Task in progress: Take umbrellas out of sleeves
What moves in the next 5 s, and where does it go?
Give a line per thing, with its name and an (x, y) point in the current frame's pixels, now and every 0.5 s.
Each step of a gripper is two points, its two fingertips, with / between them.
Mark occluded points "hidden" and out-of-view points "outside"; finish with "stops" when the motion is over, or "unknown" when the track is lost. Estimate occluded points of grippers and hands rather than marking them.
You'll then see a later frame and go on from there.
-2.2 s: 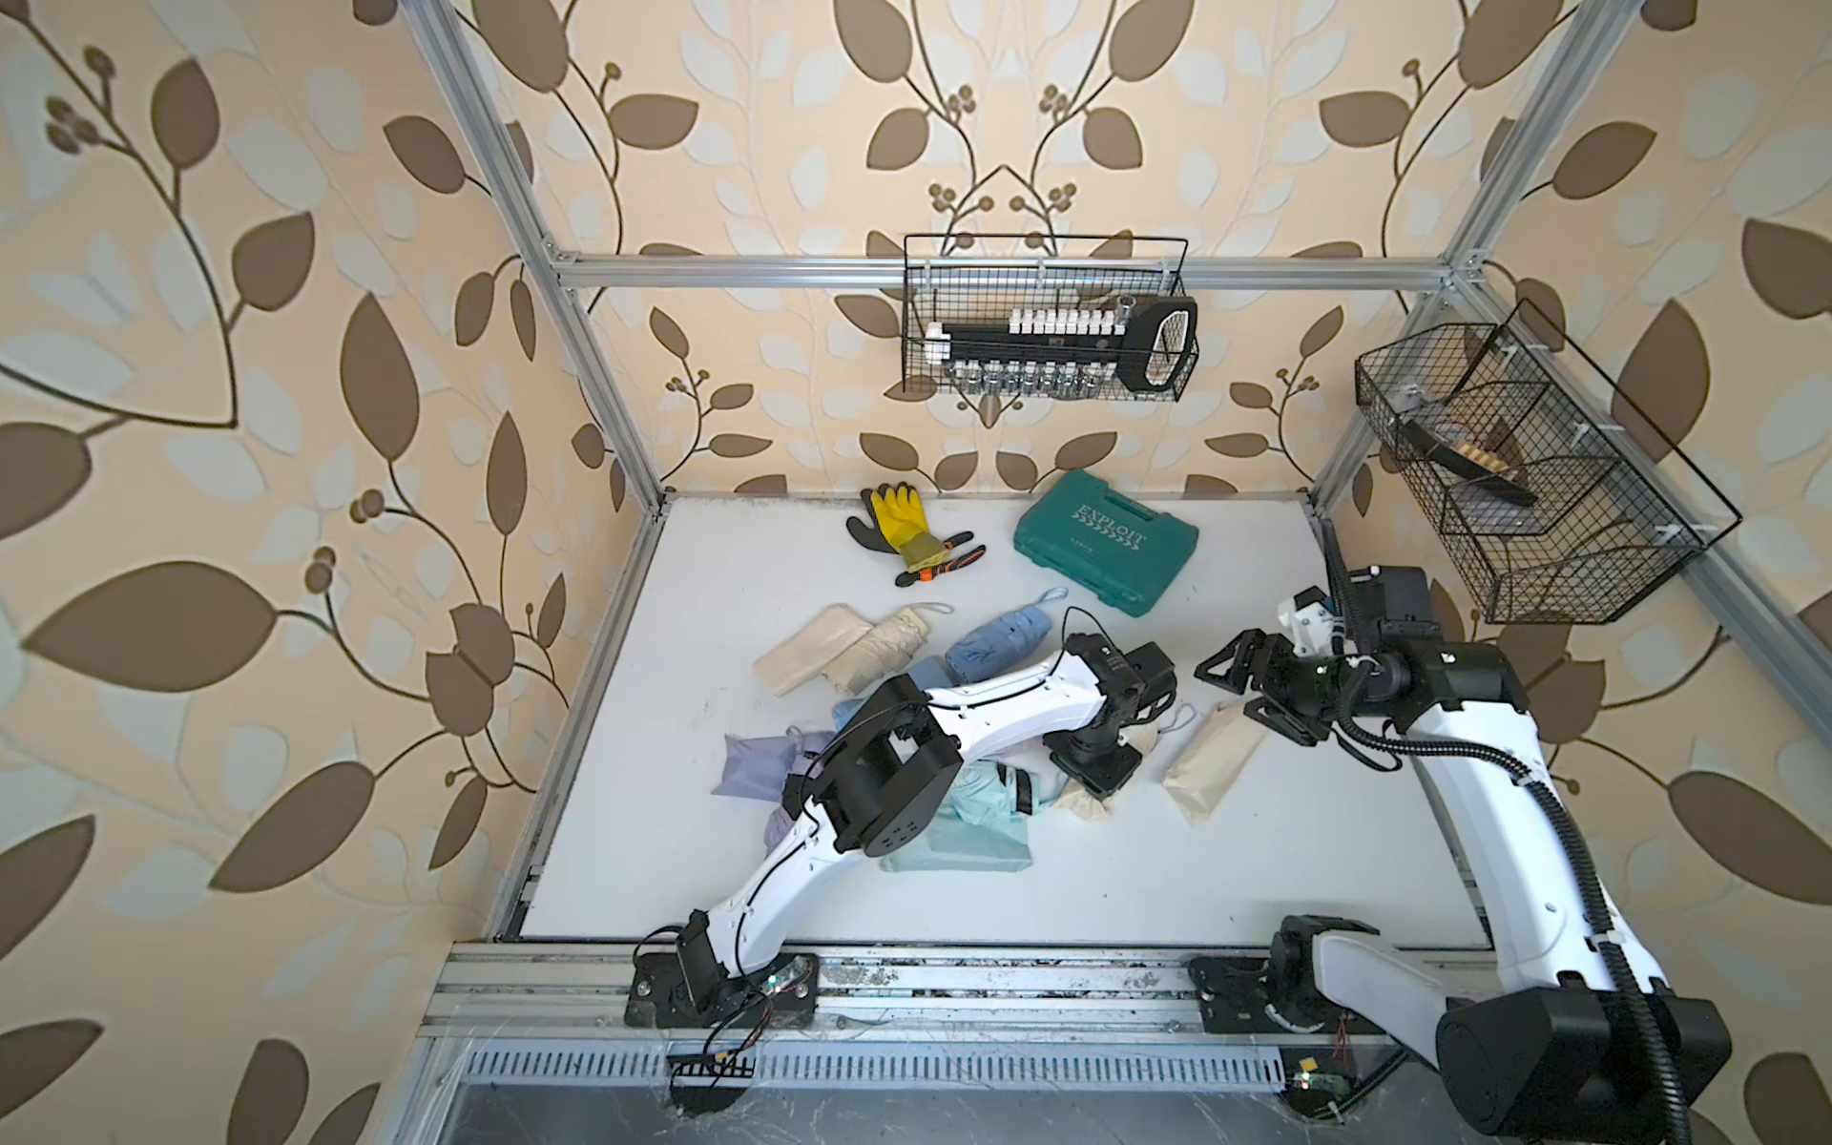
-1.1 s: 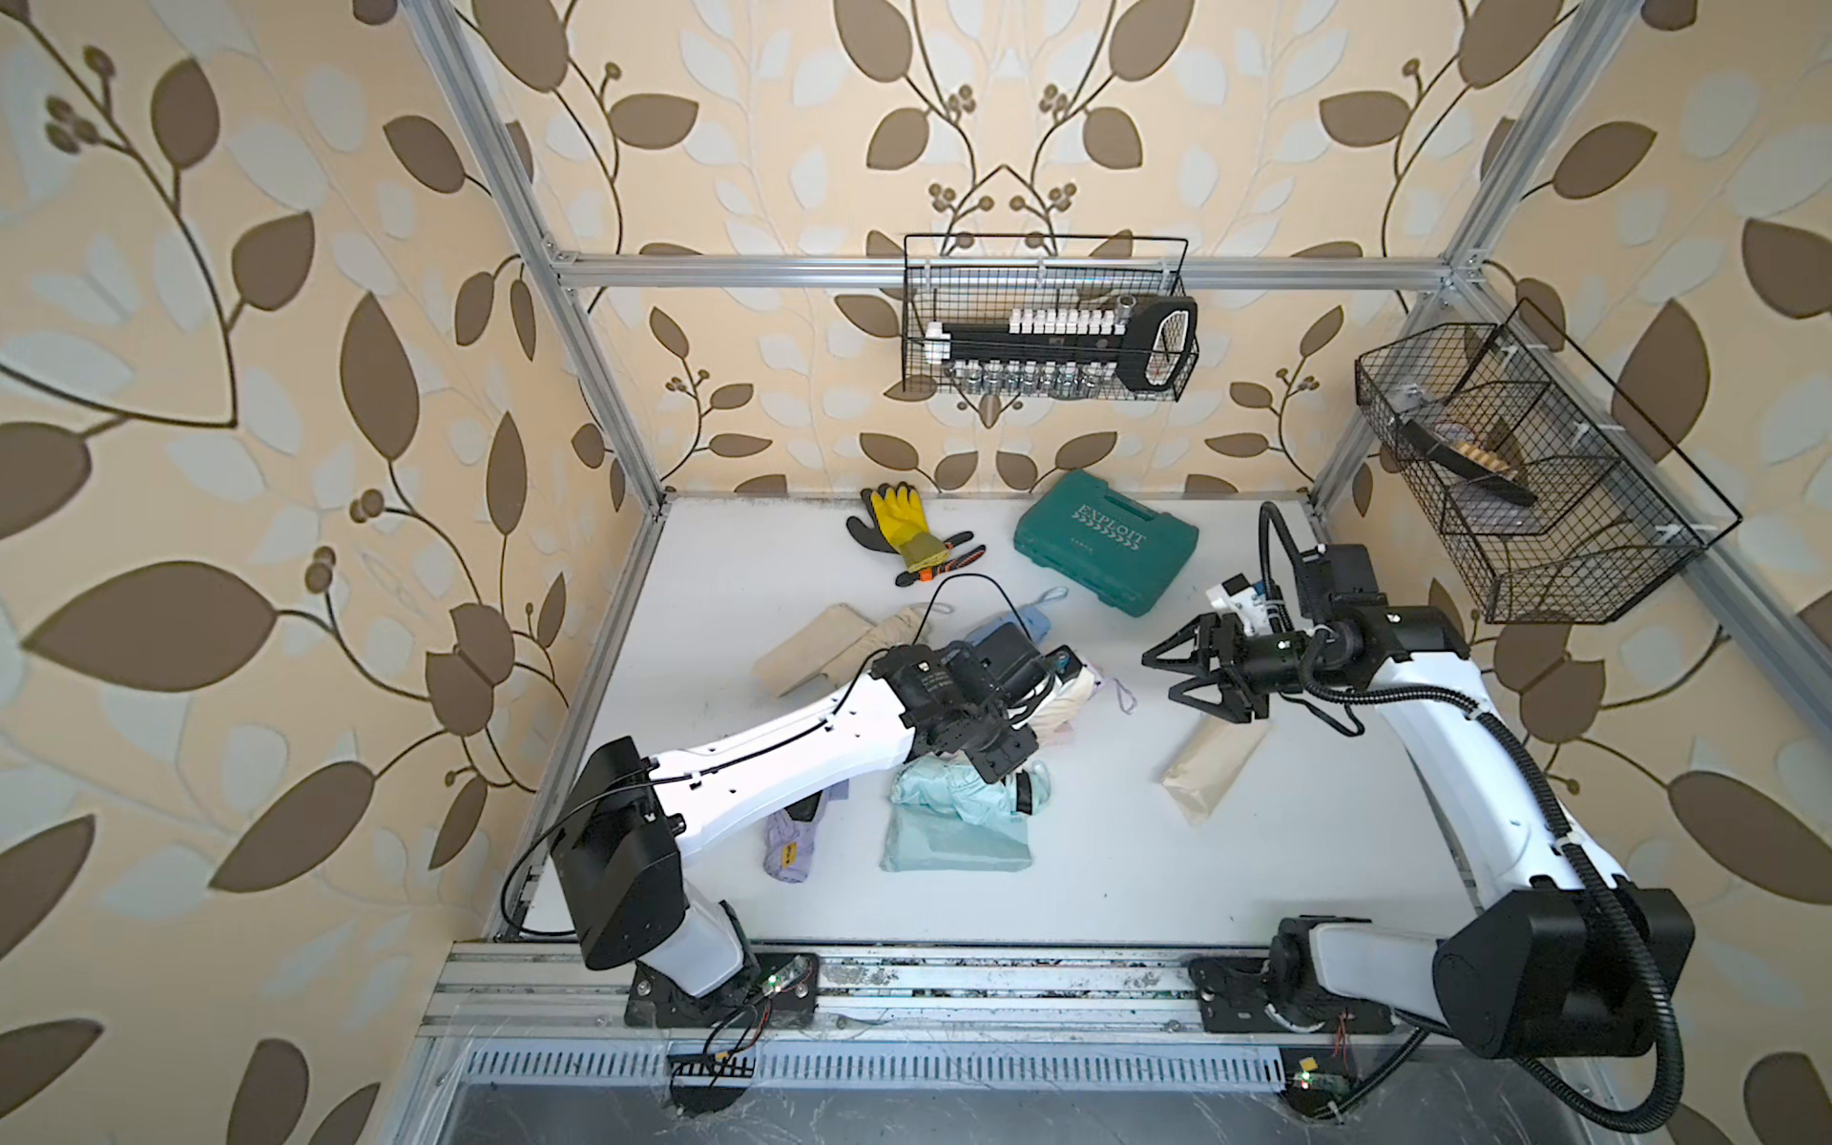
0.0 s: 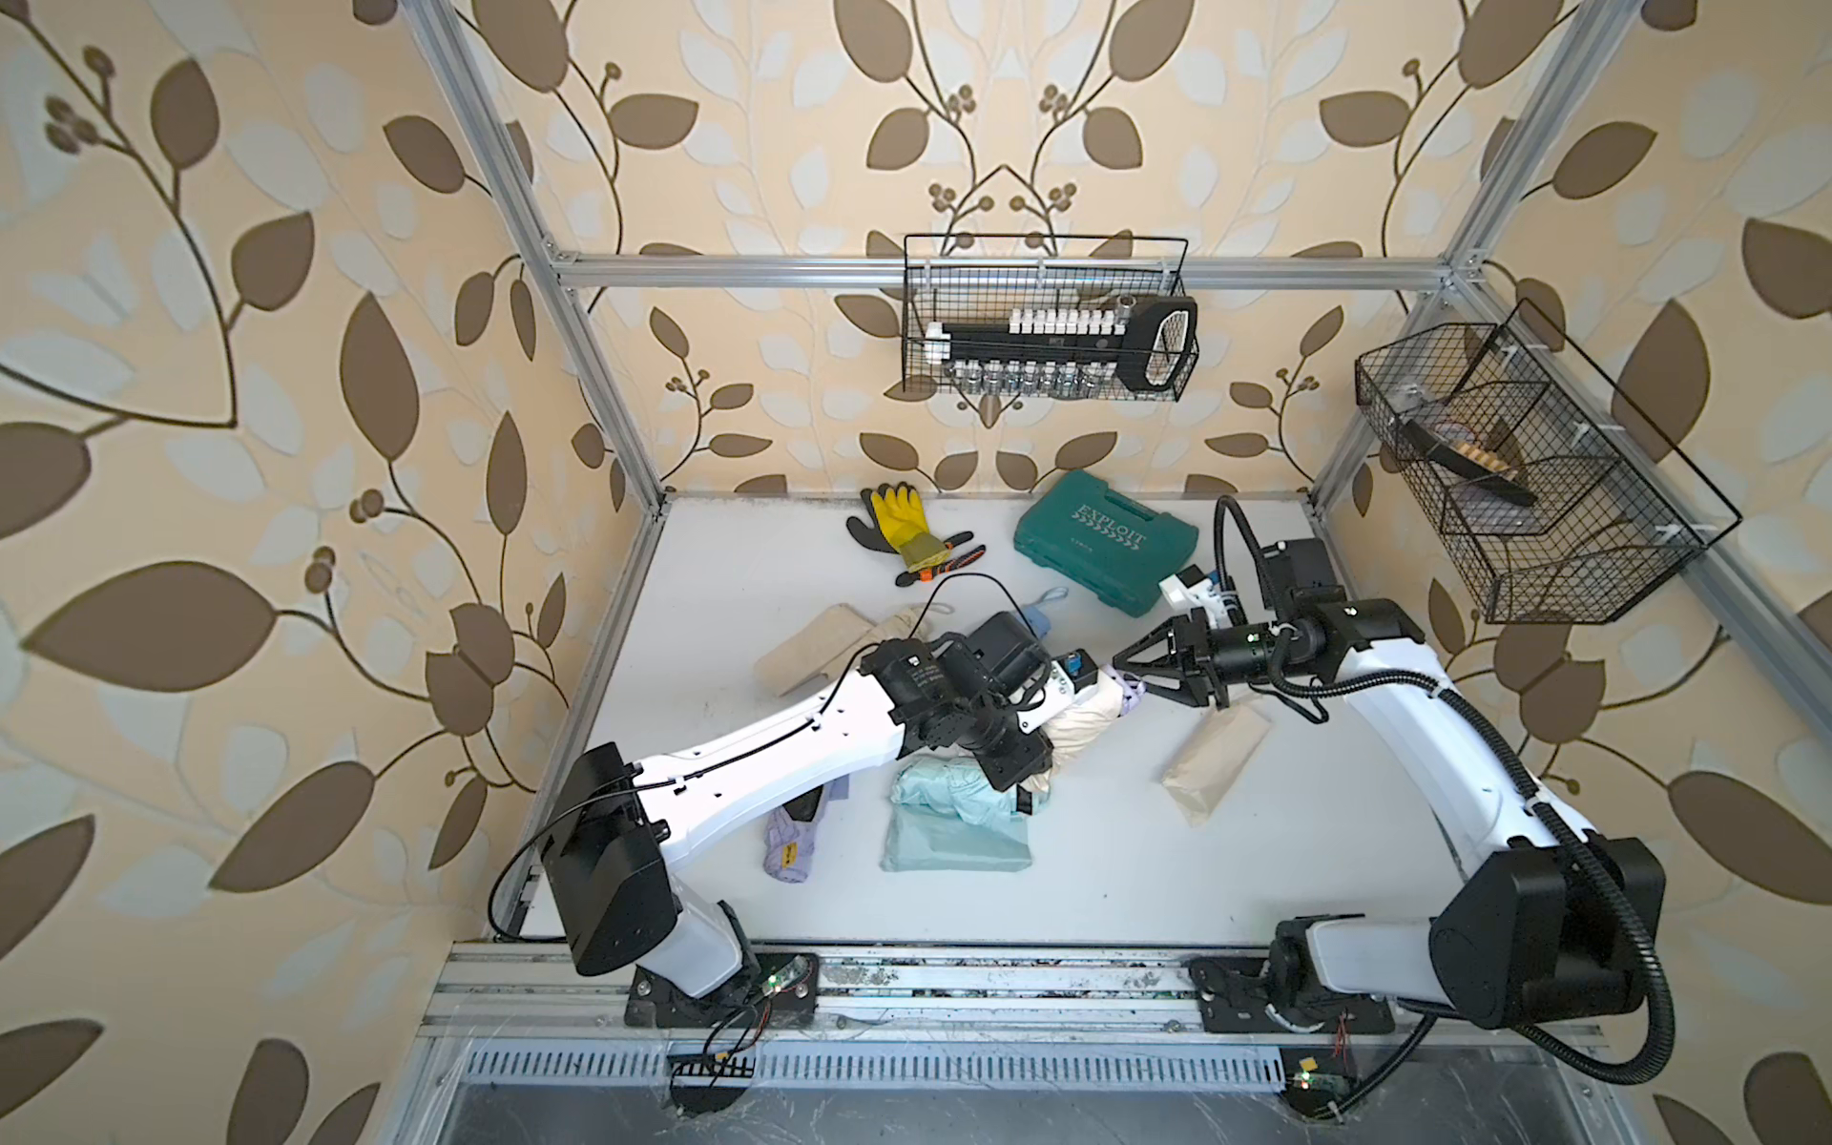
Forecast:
lavender folded umbrella: (1085, 716) (1088, 727) (1082, 739) (1071, 753) (1059, 759) hidden hidden (1119, 744) stops
beige umbrella sleeve: (1073, 724) (1076, 739) (1071, 747) (1059, 761) (1048, 767) (1056, 716) (1088, 735) (1113, 750) stops
robot's left gripper: (1030, 741)/(1045, 764) (1031, 750)/(1046, 772) (1024, 757)/(1038, 779) (1015, 767)/(1028, 790) (1003, 776)/(1016, 797) (1018, 734)/(1032, 751) (1028, 734)/(1055, 764) (1043, 763)/(1077, 797) (1043, 785)/(1103, 790) (1075, 731)/(1142, 735) (1038, 752)/(1091, 797)
robot's right gripper: (1115, 662)/(1124, 679) (1111, 671)/(1118, 684) (1103, 681)/(1112, 696) (1098, 700)/(1105, 711) (1090, 705)/(1091, 707) (1105, 695)/(1106, 696) (1128, 652)/(1129, 653) (1143, 660)/(1143, 662) (1147, 671)/(1155, 680) (1151, 690)/(1174, 712) (1180, 679)/(1219, 718)

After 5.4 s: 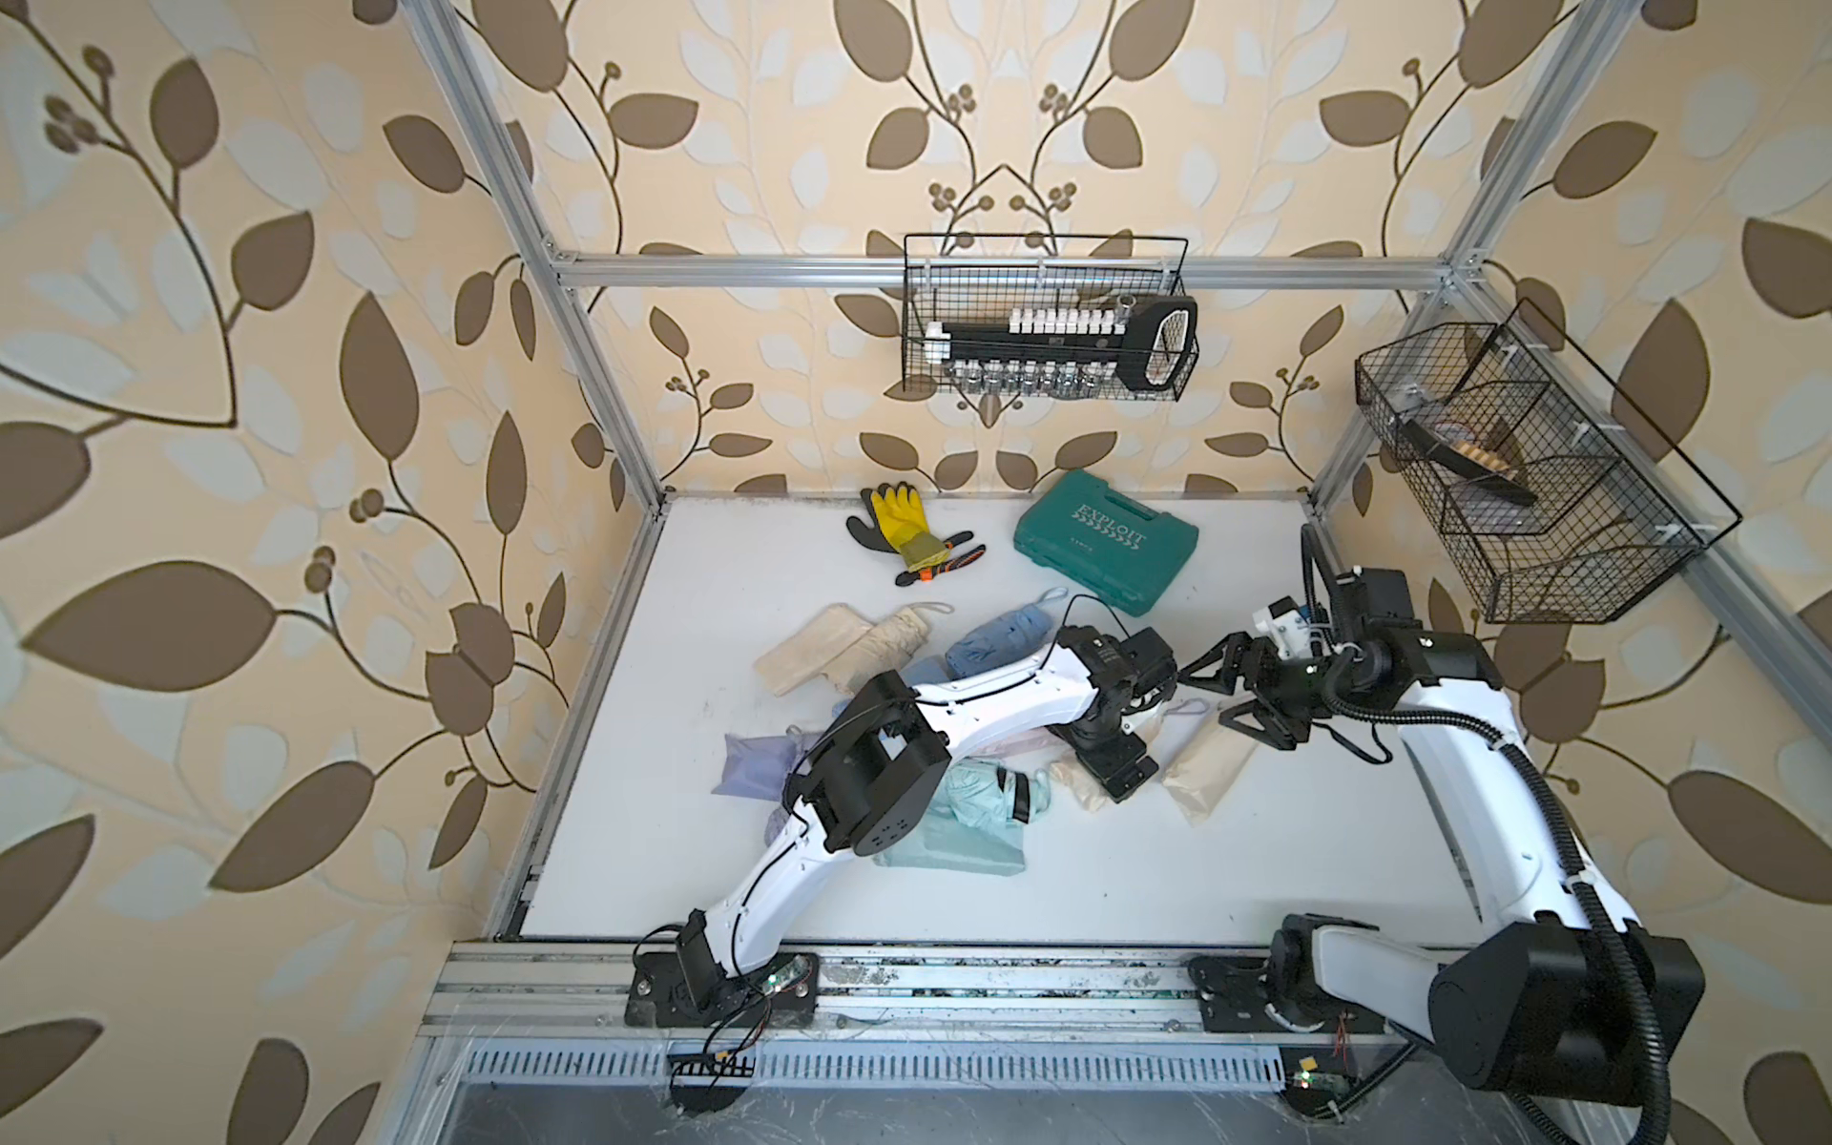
lavender folded umbrella: (1122, 750) (1114, 748) (1087, 716) (1067, 697) (1061, 699) (1059, 702) (1056, 707) stops
beige umbrella sleeve: (1108, 759) (1100, 757) (1074, 723) (1053, 703) (1045, 704) (1044, 705) (1042, 709) stops
robot's left gripper: (1076, 743)/(1124, 793) (1093, 754)/(1107, 770) (1052, 738)/(1064, 758) (997, 699)/(1005, 719) (1026, 723)/(1028, 744) (1024, 724)/(1026, 746) (1020, 727)/(1021, 749) (1019, 724)/(1020, 748) (1006, 733)/(1008, 756) (1005, 735)/(1007, 758) (1011, 703)/(1025, 771)
robot's right gripper: (1180, 678)/(1217, 717) (1181, 667)/(1218, 706) (1179, 629)/(1214, 666) (1131, 661)/(1152, 686) (1117, 679)/(1132, 698) (1101, 696)/(1114, 710) (1101, 696)/(1120, 711) (1102, 695)/(1114, 706) (1080, 707)/(1092, 720) stops

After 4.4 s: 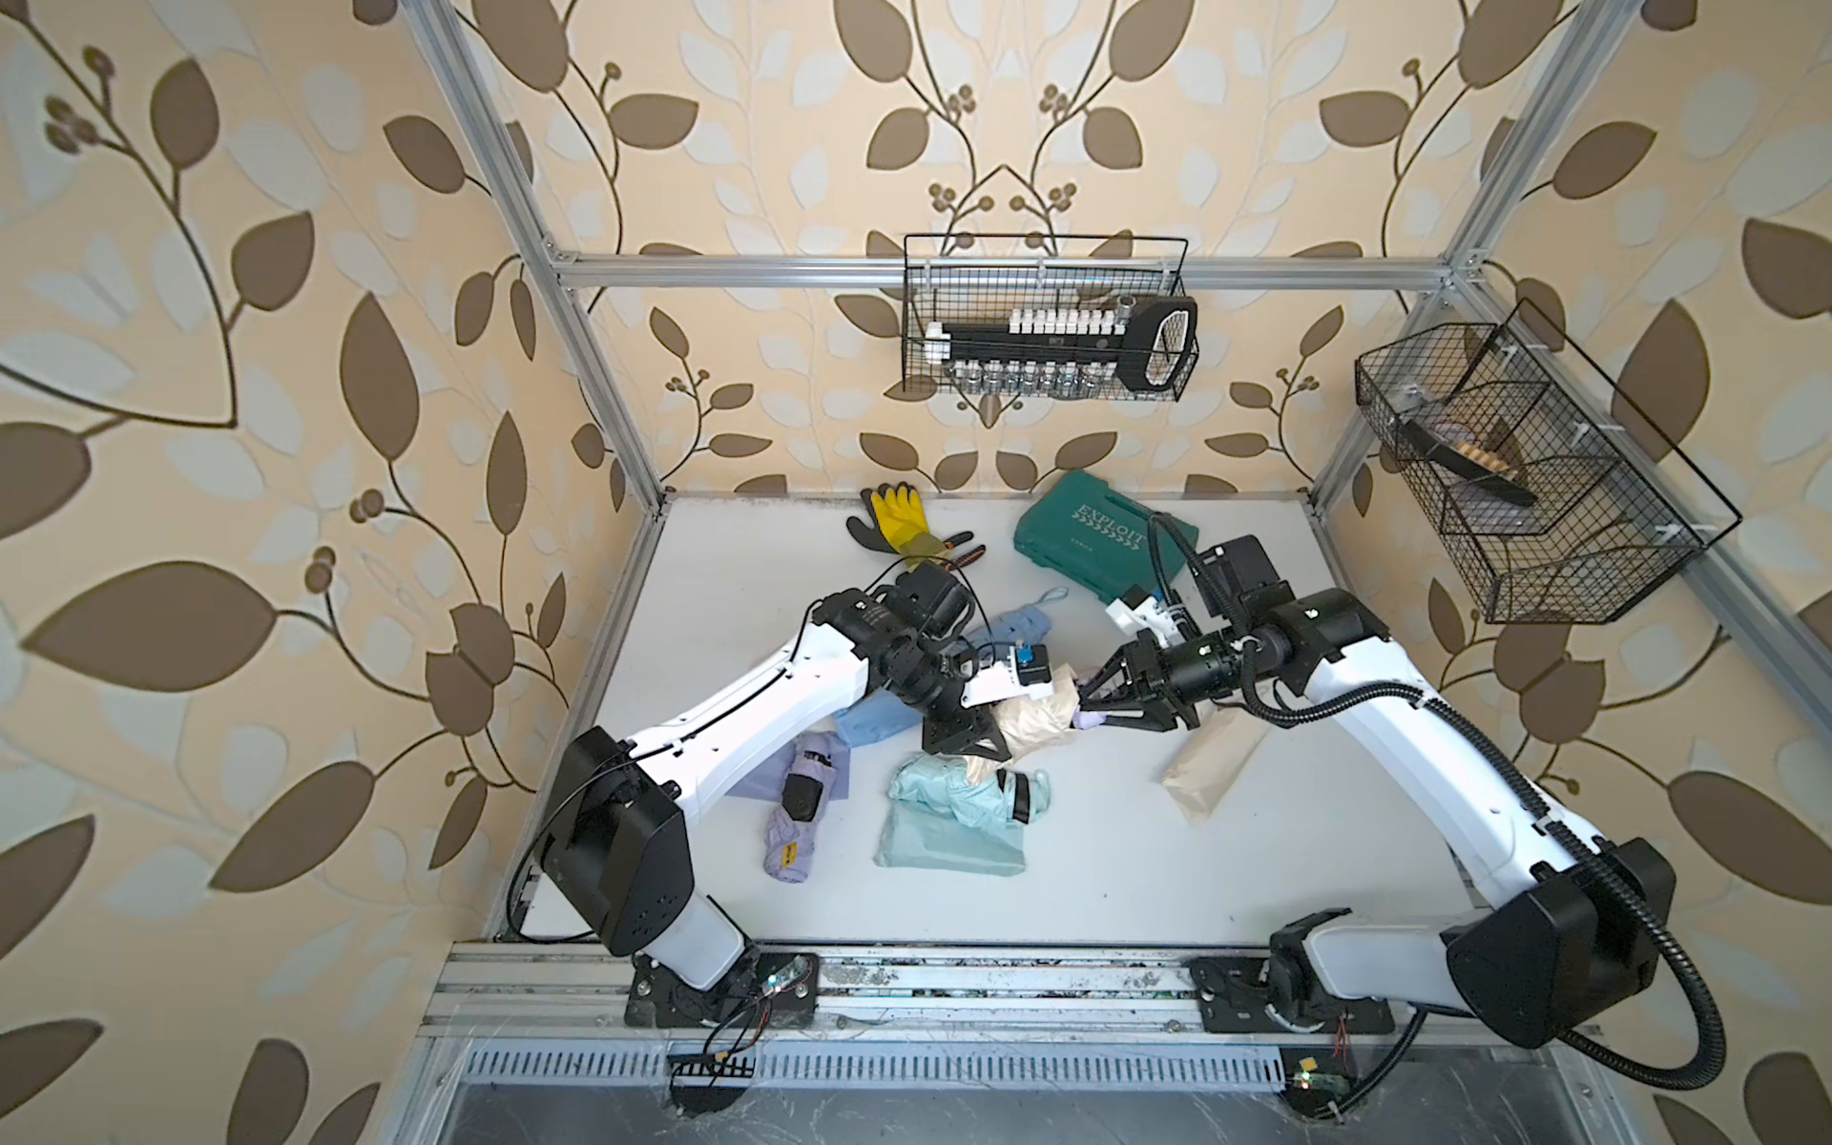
lavender folded umbrella: (1042, 716) (1042, 721) (1071, 690) (1092, 660) (1085, 644) (1083, 644) (1084, 644) (1090, 646) (1111, 657) (1145, 674) (1158, 705)
beige umbrella sleeve: (1028, 716) (1028, 724) (1056, 691) (1078, 660) (1071, 644) (1069, 644) (1069, 644) (1067, 647) (1036, 663) (1003, 674) (1049, 677)
robot's left gripper: (1006, 733)/(1007, 756) (1008, 715)/(1017, 779) (962, 637)/(1007, 655) (972, 661)/(986, 607) (1007, 635)/(1009, 591) (1008, 639)/(1010, 598) (1011, 636)/(1012, 615) (1011, 629)/(1011, 627) (960, 630)/(960, 628) (955, 649)/(955, 647) (995, 610)/(995, 608)
robot's right gripper: (1074, 704)/(1086, 715) (1079, 706)/(1088, 715) (1129, 689)/(1137, 699) (1141, 649)/(1145, 658) (1138, 637)/(1141, 646) (1134, 636)/(1138, 646) (1134, 636)/(1138, 646) (1140, 636)/(1143, 646) (1159, 646)/(1164, 657) (1199, 659)/(1208, 669) (1198, 697)/(1209, 707)

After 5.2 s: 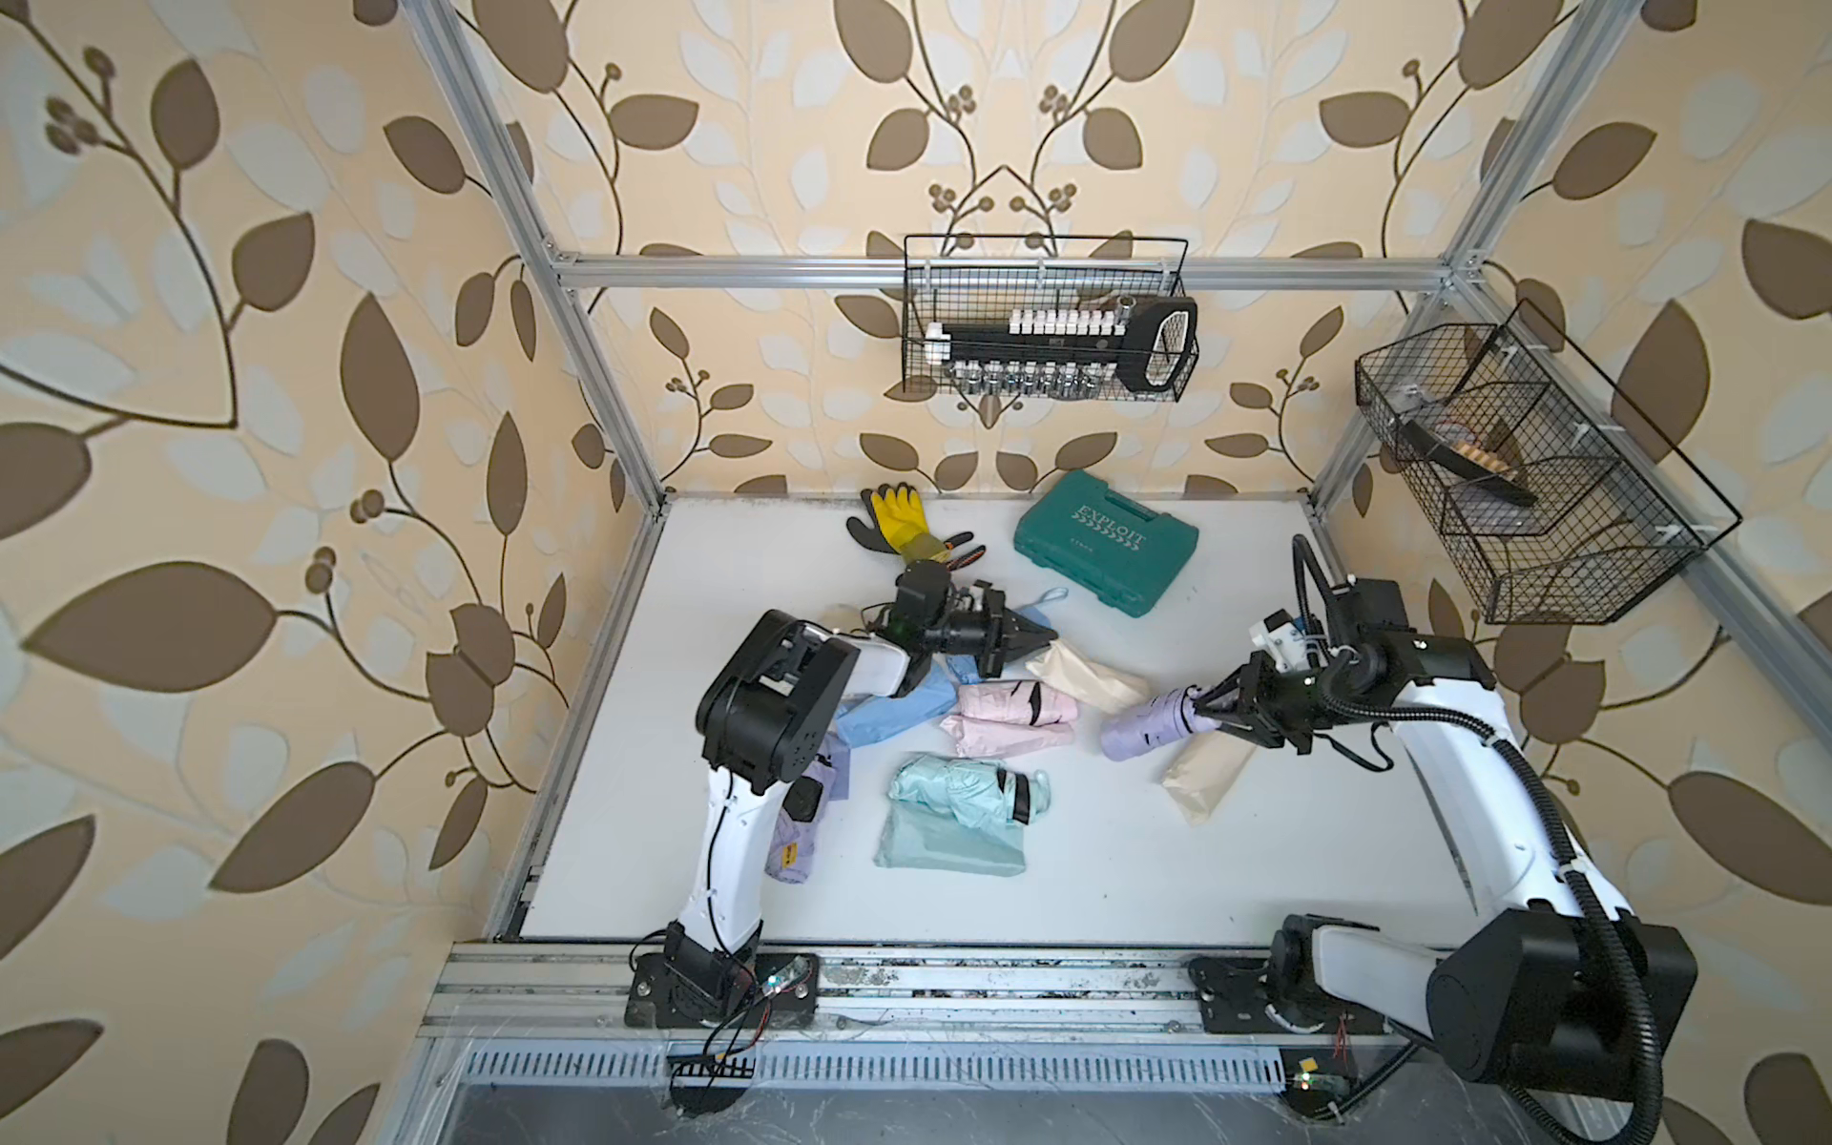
beige umbrella sleeve: (1085, 678) (1139, 693) (1134, 683) (1120, 669) (1108, 658) stops
beige sleeved umbrella: (1214, 759) (1214, 759) (1214, 759) (1214, 759) (1214, 759) (1214, 759) (1210, 753) (1205, 743) (1200, 733) (1189, 725) (1164, 738)
robot's left gripper: (1055, 633)/(1055, 632) (1099, 660)/(1102, 654) (1071, 692)/(1107, 646) (1025, 691)/(1072, 656) (999, 704)/(1045, 666) (1002, 755)/(1054, 721) (994, 754)/(1047, 724) (992, 749)/(1044, 717) (995, 742)/(1044, 709) (1017, 729)/(1062, 701) (1078, 731)/(1128, 731)
robot's right gripper: (1195, 707)/(1206, 717) (1202, 711)/(1211, 722) (1191, 691)/(1199, 703) (1185, 674)/(1200, 696) (1223, 662)/(1270, 703) (1206, 711)/(1252, 754) (1198, 722)/(1242, 764) (1202, 732)/(1230, 759) (1204, 704)/(1220, 725) (1206, 690)/(1217, 714) (1174, 706)/(1185, 732)

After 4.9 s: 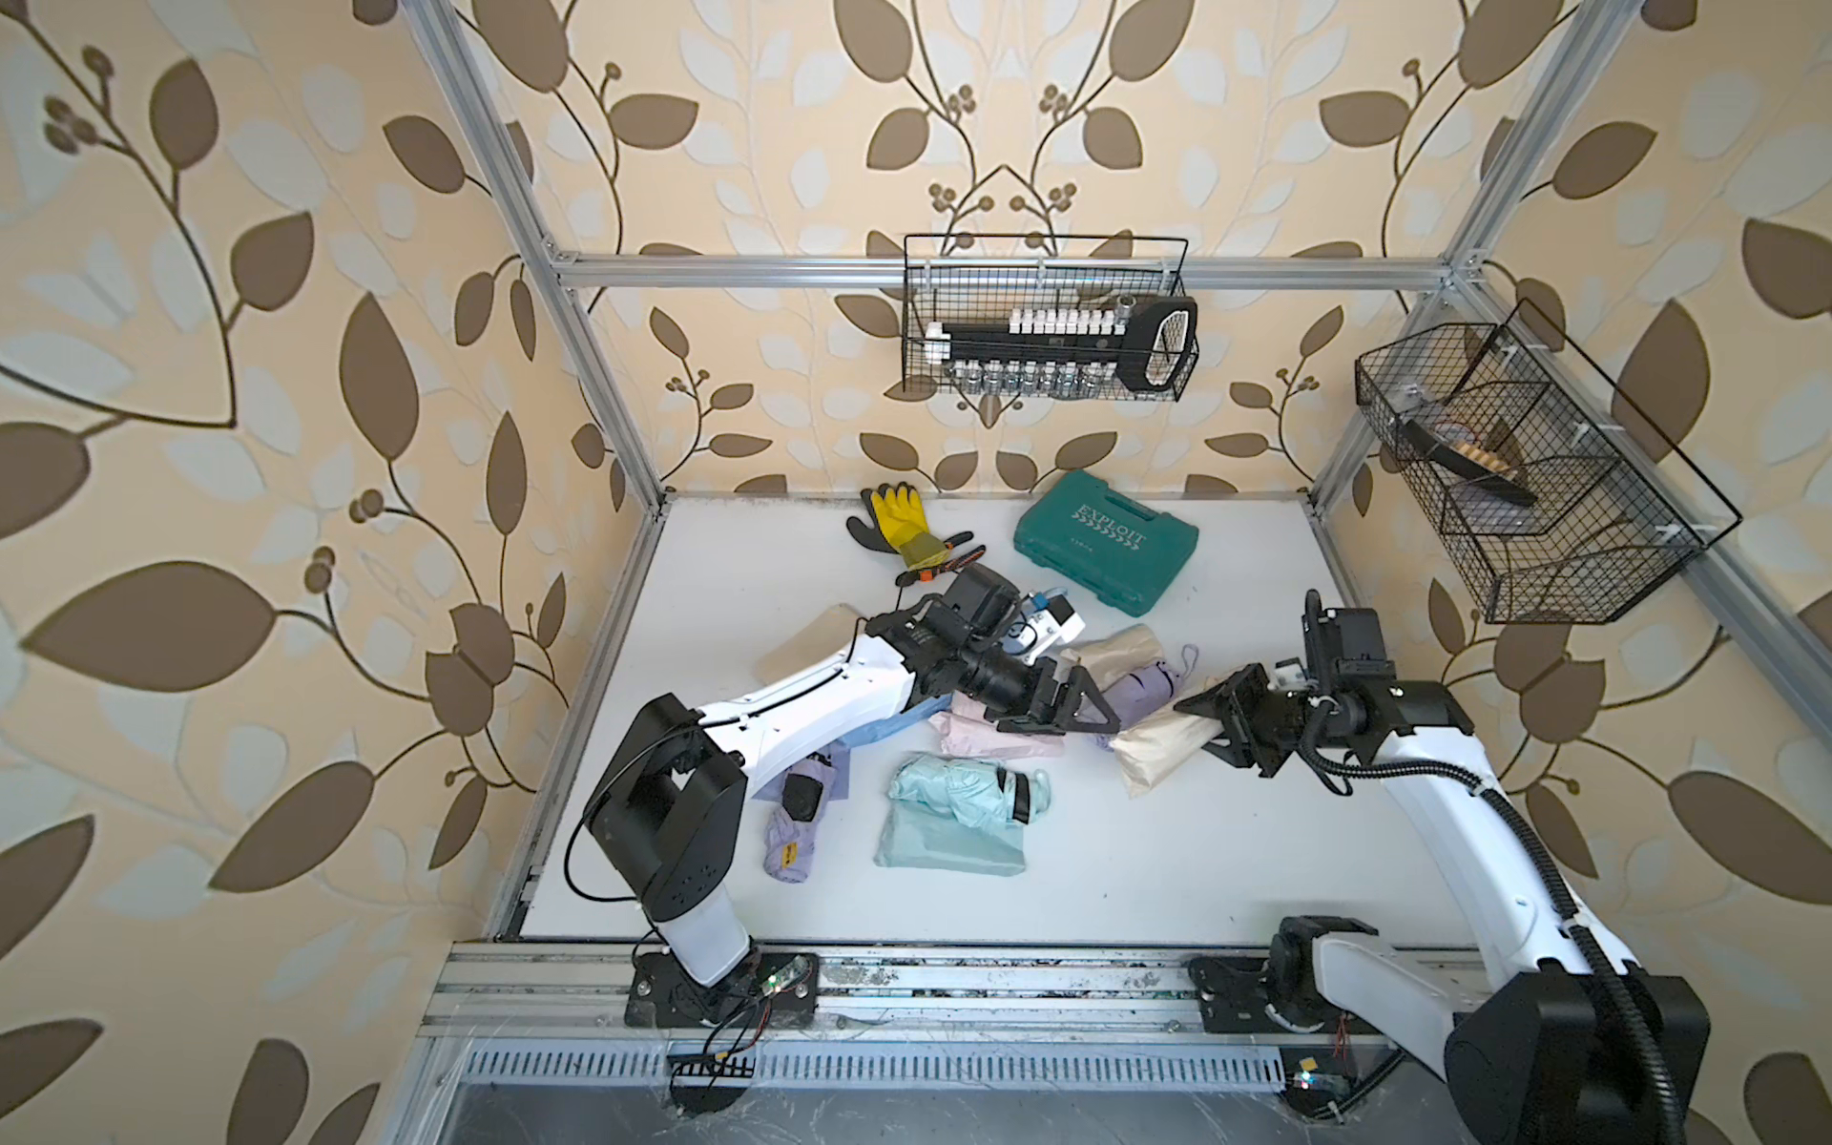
beige sleeved umbrella: (1168, 739) (1149, 734) (1138, 726) (1098, 697) (1091, 693) (1095, 702) (1094, 713) (1088, 718) (1085, 721) (1080, 711) (1079, 705)
robot's left gripper: (1068, 730)/(1117, 727) (1104, 757)/(1157, 766) (1118, 759)/(1136, 762) (1056, 742)/(1067, 738) (1056, 747)/(1063, 741) (1061, 758)/(1067, 753) (1061, 763)/(1067, 759) (1055, 769)/(1062, 764) (1048, 772)/(1061, 767) (1015, 726)/(1032, 711) (1020, 720)/(1025, 714)
robot's right gripper: (1178, 708)/(1189, 735) (1156, 700)/(1168, 726) (1143, 690)/(1156, 719) (1179, 626)/(1198, 664) (1172, 657)/(1184, 684) (1159, 662)/(1167, 684) (1146, 670)/(1153, 690) (1137, 680)/(1142, 695) (1132, 694)/(1134, 706) (1149, 690)/(1152, 701) (1153, 690)/(1156, 701)

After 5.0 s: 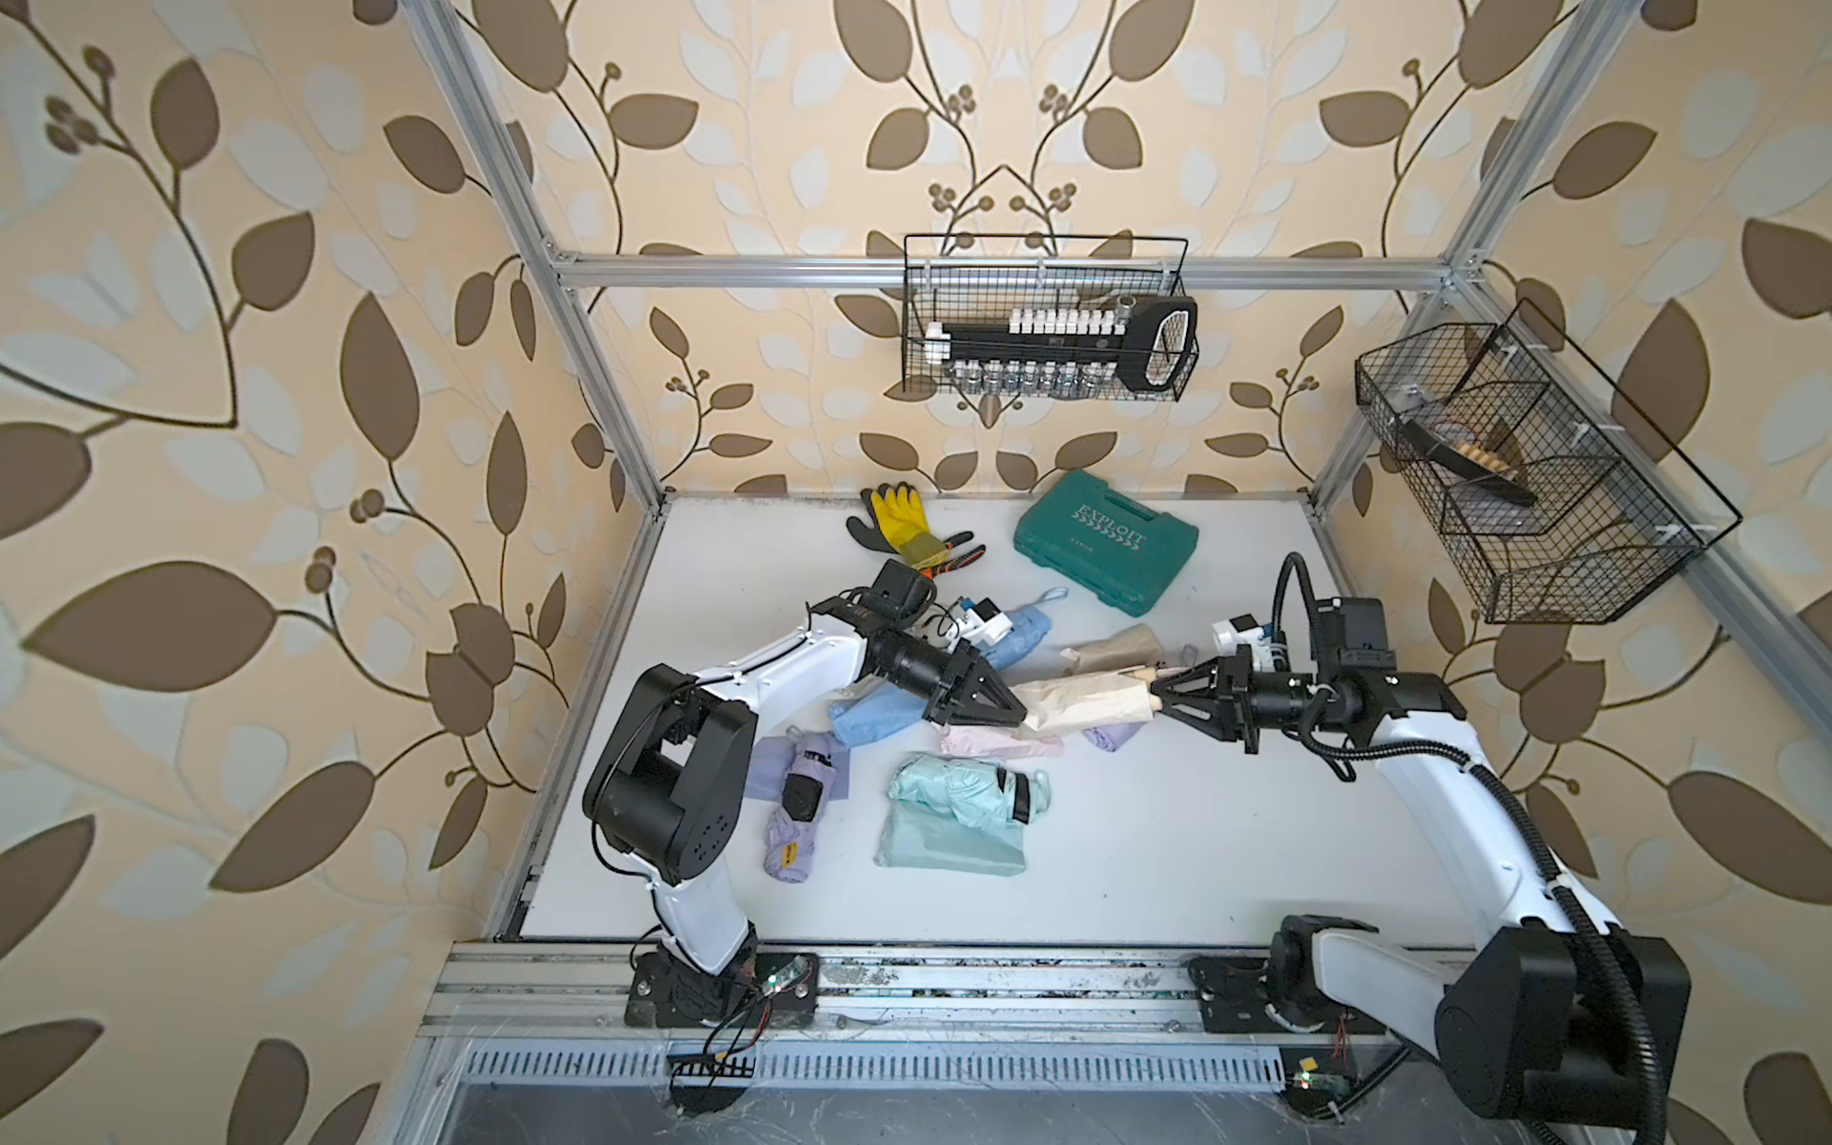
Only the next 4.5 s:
robot's left gripper: (1021, 719)/(1025, 714) (1013, 723)/(1026, 707) (961, 708)/(987, 669) (987, 704)/(1009, 668) (994, 699)/(1012, 673) (998, 693)/(1010, 676) (999, 692)/(1003, 686) stops
robot's right gripper: (1153, 690)/(1156, 700) (1154, 689)/(1157, 700) (1156, 674)/(1158, 686) (1146, 667)/(1148, 678) (1133, 665)/(1135, 676) (1130, 663)/(1132, 674) (1130, 660)/(1133, 671) (1130, 661)/(1133, 672) (1144, 667)/(1146, 678) (1154, 669)/(1157, 680)

